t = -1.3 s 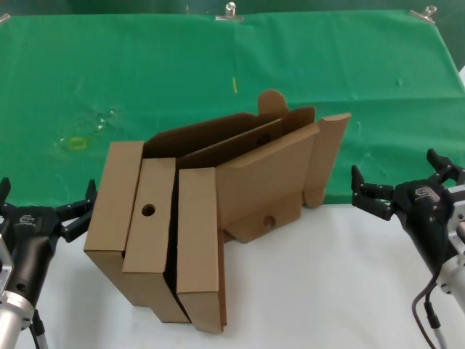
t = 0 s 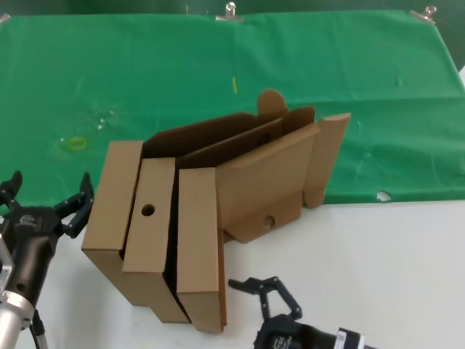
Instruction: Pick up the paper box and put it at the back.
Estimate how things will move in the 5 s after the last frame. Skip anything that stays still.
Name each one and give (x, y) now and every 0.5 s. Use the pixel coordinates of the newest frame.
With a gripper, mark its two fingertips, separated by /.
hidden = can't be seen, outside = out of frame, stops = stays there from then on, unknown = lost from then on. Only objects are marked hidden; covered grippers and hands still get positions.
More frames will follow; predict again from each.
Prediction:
brown cardboard box with open lid: (243, 212) (243, 212) (243, 212) (245, 211) (286, 227) (395, 186) (407, 157) (392, 136) (390, 137) (387, 139) (386, 140)
left gripper: (18, 172)/(87, 173) (35, 168)/(73, 168) (48, 166)/(62, 166) (52, 166)/(57, 166) (52, 166)/(57, 166) (51, 166)/(56, 166) (51, 166)/(56, 166) (52, 166)/(57, 166) (49, 166)/(60, 166) (46, 166)/(63, 166) (37, 168)/(70, 169)
right gripper: (211, 348)/(229, 282) (191, 345)/(219, 287) (180, 330)/(214, 292) (185, 310)/(214, 300) (260, 341)/(281, 339) (378, 291)/(397, 287) (397, 247)/(408, 242) (390, 211)/(392, 204) (388, 216)/(400, 187) (385, 221)/(409, 170) (378, 214)/(415, 159)

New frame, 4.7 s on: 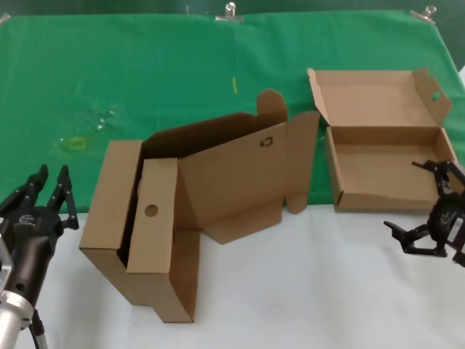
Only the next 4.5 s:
left gripper: (44, 166)/(65, 166) (31, 170)/(74, 170) (19, 174)/(83, 175) (6, 178)/(92, 180) stops
right gripper: (384, 222)/(413, 163) (374, 209)/(417, 157) (364, 195)/(421, 151) (355, 181)/(425, 145) (355, 176)/(427, 147) (356, 171)/(429, 150) (356, 167)/(432, 152) stops

